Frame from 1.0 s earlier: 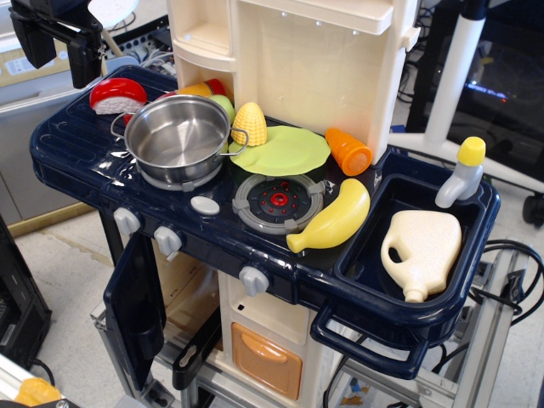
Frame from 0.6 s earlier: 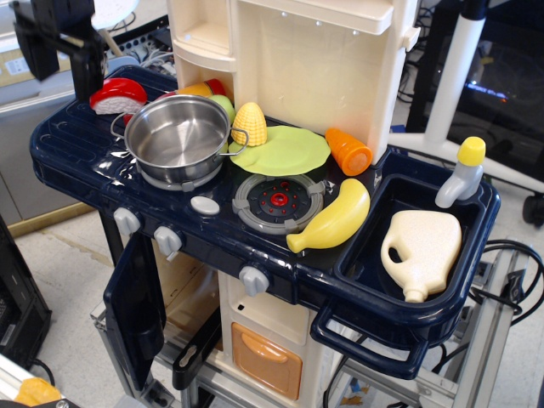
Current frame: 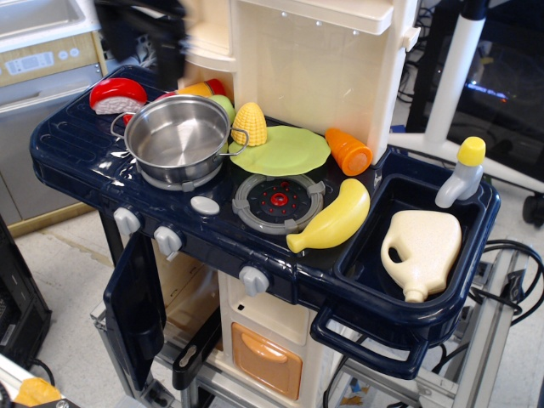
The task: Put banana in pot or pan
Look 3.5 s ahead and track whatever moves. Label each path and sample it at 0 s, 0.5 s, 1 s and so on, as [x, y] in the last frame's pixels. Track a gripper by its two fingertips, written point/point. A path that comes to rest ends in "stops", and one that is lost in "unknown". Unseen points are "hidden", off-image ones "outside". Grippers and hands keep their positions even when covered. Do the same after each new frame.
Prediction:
yellow toy banana: [337, 219] [337, 219] [337, 219] [335, 218] [329, 210] [292, 191] [238, 161] [168, 119]
black robot gripper: [124, 64]/[168, 88] [226, 103]/[279, 132] [286, 158]/[339, 192] [294, 191]/[344, 225] [301, 207]/[354, 230] [273, 188]/[318, 212] [221, 161]/[268, 186] [154, 125]/[187, 147]

